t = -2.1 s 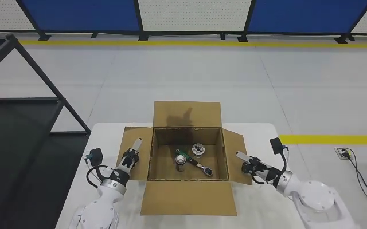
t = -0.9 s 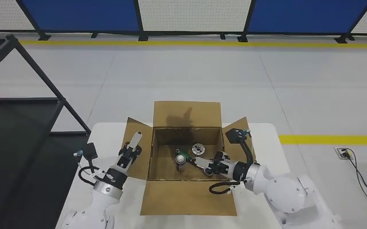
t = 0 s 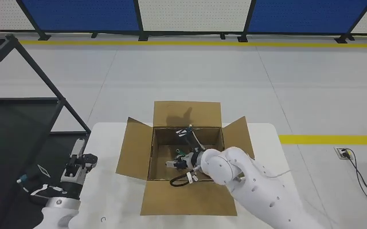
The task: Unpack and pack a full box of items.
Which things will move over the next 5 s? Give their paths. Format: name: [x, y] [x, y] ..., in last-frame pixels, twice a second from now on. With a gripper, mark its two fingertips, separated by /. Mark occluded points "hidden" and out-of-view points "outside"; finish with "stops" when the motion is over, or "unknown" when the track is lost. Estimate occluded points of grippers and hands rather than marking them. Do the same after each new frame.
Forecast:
small purple spray can: [181, 163] [181, 163] [181, 163] [181, 163] [180, 160] [180, 148] [194, 143] [208, 138] [236, 137] [259, 138] [278, 146]
robot's right gripper: [166, 164]/[193, 151] [164, 162]/[191, 151] [167, 165]/[195, 154] [168, 164]/[189, 154] [173, 157]/[182, 153] [176, 147]/[186, 142] [178, 146]/[188, 141] [181, 138]/[193, 133] [239, 134]/[254, 131] [253, 132]/[269, 131] [274, 139]/[288, 142]

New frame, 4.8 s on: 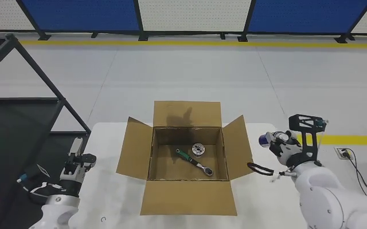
small purple spray can: [273, 139] [281, 151] [283, 158] [283, 166] [280, 168] [279, 168] [279, 168] hidden hidden hidden [279, 168]
robot's right gripper: [268, 133]/[282, 135] [280, 149]/[293, 153] [280, 152]/[293, 156] [279, 161]/[290, 166] [277, 161]/[288, 166] [273, 160]/[292, 168] [279, 137]/[317, 153] [233, 130]/[274, 126] [226, 131]/[265, 126] [187, 142]/[219, 131] [180, 153]/[209, 143]

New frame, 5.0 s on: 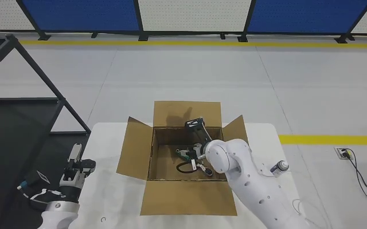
silver metal cylinder: [198, 150] [198, 150] [198, 150] [198, 150] [198, 150] [196, 148] [196, 149] [197, 151] [206, 150] [230, 149] [255, 147]
robot's right gripper: [180, 153]/[209, 143] [181, 154]/[210, 145] [181, 153]/[209, 146] [182, 151]/[210, 146] [189, 149]/[203, 146] [189, 146]/[201, 144] [189, 151]/[202, 147] [191, 152]/[204, 147] [189, 150]/[202, 143] [230, 148]/[245, 141] [265, 144]/[279, 142]

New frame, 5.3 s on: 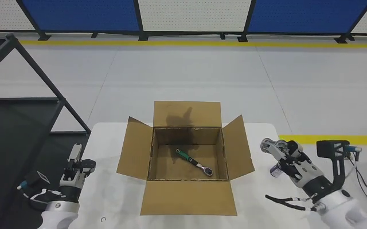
silver metal cylinder: [270, 146] [275, 166] [268, 174] [264, 175] [262, 175] [262, 176] [262, 176] [262, 176] [262, 176] [262, 176] hidden
robot's right gripper: [270, 145]/[284, 144] [274, 162]/[288, 163] [263, 171]/[277, 172] [259, 172]/[273, 173] [257, 173]/[271, 174] [255, 172]/[269, 174] [250, 170]/[280, 174] [258, 168]/[292, 173] [254, 167]/[290, 160] [254, 167]/[290, 160] [211, 168]/[242, 143]

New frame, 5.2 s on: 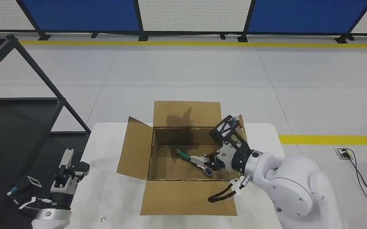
green-handled ratchet wrench: [194, 163] [194, 163] [194, 163] [194, 163] [194, 163] [194, 163] [194, 163] [195, 162] [194, 161] [192, 158] [189, 154]
robot's right gripper: [190, 160]/[219, 134] [171, 159]/[199, 139] [171, 161]/[199, 142] [177, 165]/[198, 144] [184, 168]/[205, 149] [184, 171]/[206, 151] [186, 168]/[199, 154] [189, 165]/[197, 158] [193, 164]/[195, 162] [191, 157]/[192, 156] [185, 153]/[186, 152]

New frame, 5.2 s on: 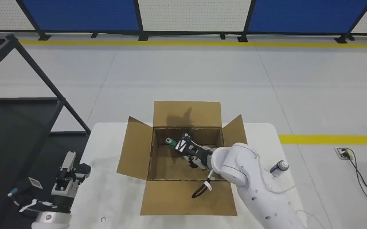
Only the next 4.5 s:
green-handled ratchet wrench: [188, 153] [190, 153] [194, 159] [234, 172] [274, 185] [281, 188] [282, 190] [284, 192] [287, 194] [284, 196]
robot's right gripper: [186, 154]/[186, 153] [187, 155]/[187, 154] [187, 158]/[188, 157] [227, 163]/[228, 162] [271, 180]/[272, 179] [279, 186]/[280, 185] [273, 190]/[274, 190] [285, 193]/[286, 193] [285, 193]/[286, 193] [282, 194]/[283, 195]

